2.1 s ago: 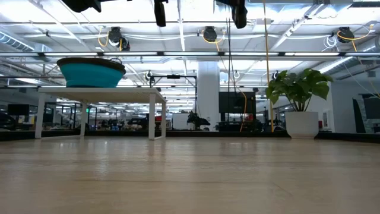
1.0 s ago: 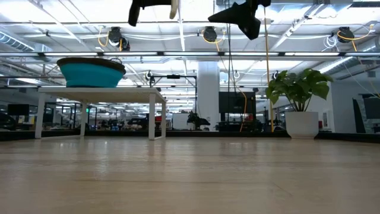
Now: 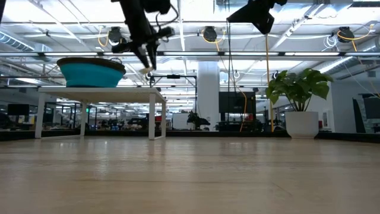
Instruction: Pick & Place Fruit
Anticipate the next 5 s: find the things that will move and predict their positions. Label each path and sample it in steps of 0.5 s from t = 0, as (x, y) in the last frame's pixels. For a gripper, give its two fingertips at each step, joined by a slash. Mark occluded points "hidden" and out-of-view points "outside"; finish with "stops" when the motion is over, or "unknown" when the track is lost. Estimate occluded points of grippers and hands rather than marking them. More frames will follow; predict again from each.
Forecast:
pale yellow banana: (147, 70) (142, 77) (141, 80) (144, 78) (142, 79) (141, 79) (140, 78) (137, 79) (134, 85) stops
robot's left gripper: (153, 69)/(156, 68) (148, 81)/(150, 81) (145, 84)/(148, 83) (147, 75)/(150, 74) (145, 76)/(148, 75) (142, 83)/(145, 83) (143, 83)/(146, 82) (140, 83)/(145, 83) (140, 82)/(145, 81) (153, 46)/(153, 46) (150, 11)/(150, 11)
robot's right gripper: outside/(228, 19) outside/(233, 17) outside/(233, 18) outside/(234, 18) outside/(235, 15) outside/(236, 14) outside/(236, 14) outside/(237, 13) outside/(237, 13) (234, 3)/(232, 21) (216, 23)/(217, 31)

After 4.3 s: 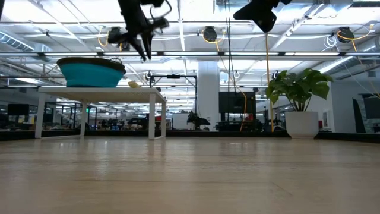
robot's left gripper: (146, 62)/(150, 61) (154, 23)/(154, 23) (147, 4)/(147, 4) (142, 6)/(142, 6) (123, 8)/(123, 8) (116, 11)/(116, 11) (135, 31)/(135, 31) (156, 51)/(156, 51) (174, 71)/(174, 71) (165, 82)/(165, 82) (161, 90)/(161, 90)
robot's right gripper: outside/(234, 16) (222, 16)/(222, 27) (204, 31)/(206, 36) (189, 37)/(189, 37) (169, 42)/(169, 42) (159, 67)/(159, 67) (168, 62)/(168, 62) (198, 54)/(198, 54) (223, 49)/(223, 49) (226, 52)/(226, 52) (227, 54)/(227, 54)

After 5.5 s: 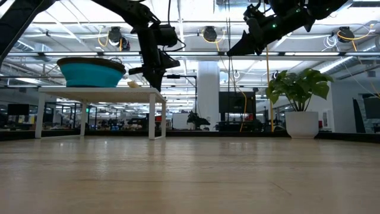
robot's left gripper: (159, 92)/(159, 92) (158, 92)/(158, 92) (157, 93)/(157, 93) (155, 95)/(155, 95) (153, 96)/(153, 96) (153, 95)/(153, 95) (152, 95)/(152, 95) (149, 65)/(149, 65) (158, 34)/(158, 34) (155, 11)/(155, 11) (131, 6)/(131, 6)
robot's right gripper: (227, 55)/(227, 55) (227, 55)/(227, 55) (227, 55)/(227, 55) (227, 54)/(227, 54) (227, 54)/(227, 54) (227, 54)/(227, 54) (227, 54)/(227, 54) (227, 54)/(227, 54) (233, 48)/(233, 48) (250, 35)/(250, 35) (262, 28)/(262, 28)

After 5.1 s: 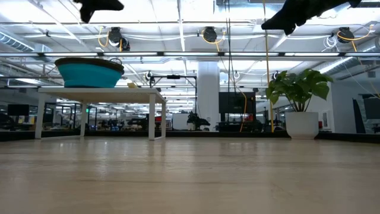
robot's left gripper: (125, 7)/(125, 7) (101, 10)/(101, 10) (84, 16)/(84, 16) (81, 20)/(81, 20) (84, 23)/(84, 23) (83, 29)/(83, 29) (87, 35)/(87, 35) (87, 39)/(87, 39) (86, 39)/(86, 39) (87, 49)/(86, 48) (87, 49)/(86, 48)
robot's right gripper: (262, 28)/(262, 28) (265, 41)/(265, 41) (281, 51)/(281, 51) (285, 39)/(285, 39) (291, 50)/(291, 50) (297, 48)/(297, 48) (300, 50)/(300, 50) stops

